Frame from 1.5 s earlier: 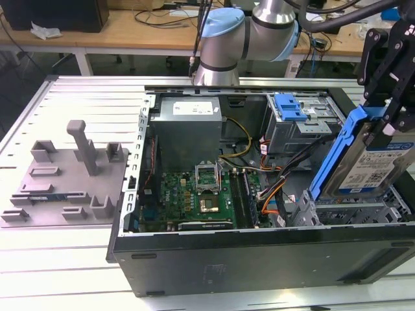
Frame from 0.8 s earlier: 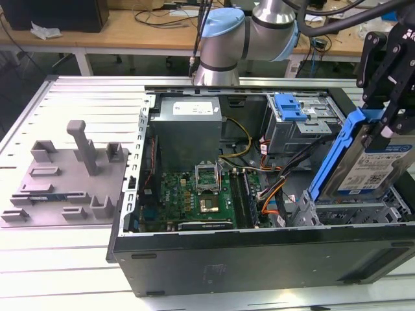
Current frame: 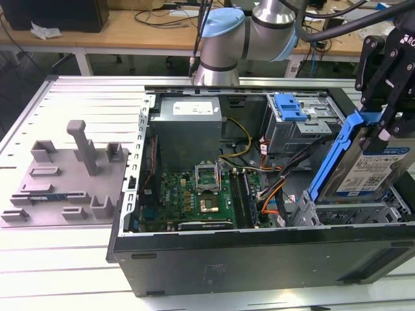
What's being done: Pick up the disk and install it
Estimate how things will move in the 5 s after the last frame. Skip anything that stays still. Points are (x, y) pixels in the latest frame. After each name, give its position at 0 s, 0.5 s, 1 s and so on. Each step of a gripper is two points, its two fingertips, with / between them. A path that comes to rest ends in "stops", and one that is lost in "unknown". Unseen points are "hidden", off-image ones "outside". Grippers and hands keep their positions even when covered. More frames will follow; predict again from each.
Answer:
hard disk in blue caddy: (367, 160) (366, 161) (366, 163) (365, 164) (364, 165) (363, 167) (360, 172) (359, 174) (357, 176) (356, 178) (345, 196)
gripper: (360, 133)/(370, 149) (359, 135)/(369, 150) (358, 137)/(369, 152) (358, 138)/(368, 153) (356, 140)/(366, 155) (355, 142)/(365, 158) (352, 148)/(361, 163) (350, 151)/(359, 167) (348, 153)/(357, 169) (346, 156)/(355, 172) (345, 158)/(354, 174)

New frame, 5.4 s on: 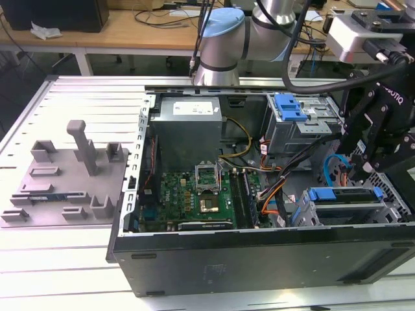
gripper: (343, 154)/(356, 178) (343, 154)/(356, 178) (343, 154)/(356, 178) (343, 154)/(356, 178) (340, 151)/(354, 172) (344, 157)/(360, 177) (349, 159)/(367, 177) (351, 156)/(370, 172) (354, 154)/(373, 169) (353, 154)/(371, 169) (353, 155)/(369, 169)

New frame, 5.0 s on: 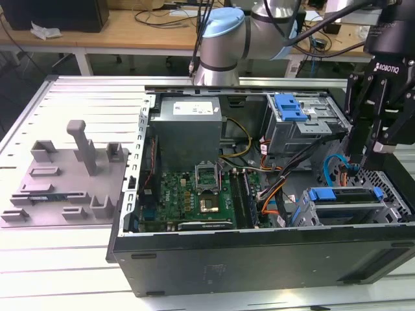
gripper: (353, 155)/(369, 169) (352, 149)/(368, 160) (349, 138)/(363, 147) (356, 134)/(370, 142) (366, 136)/(381, 144) (368, 139)/(384, 147) (363, 142)/(376, 150) (360, 149)/(369, 155) (358, 154)/(364, 159) stops

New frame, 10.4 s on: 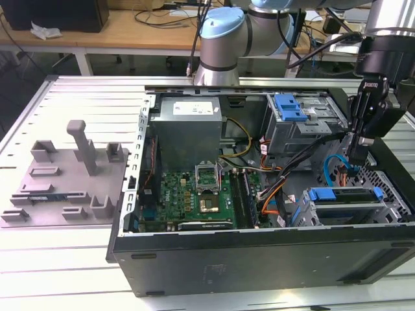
black power cable connector: (357, 159) (356, 159) (355, 158) (353, 157) (356, 159) (360, 162) (364, 164) (365, 165) (365, 167) (364, 170) (364, 171)
gripper: (356, 159)/(357, 160) (355, 159)/(357, 160) (353, 157)/(355, 158) (352, 156)/(354, 157) (355, 158)/(356, 160) (358, 163)/(360, 165) (362, 165)/(364, 166) (363, 164)/(365, 166) (363, 165)/(365, 167) (365, 169)/(366, 171) (365, 170)/(367, 173)

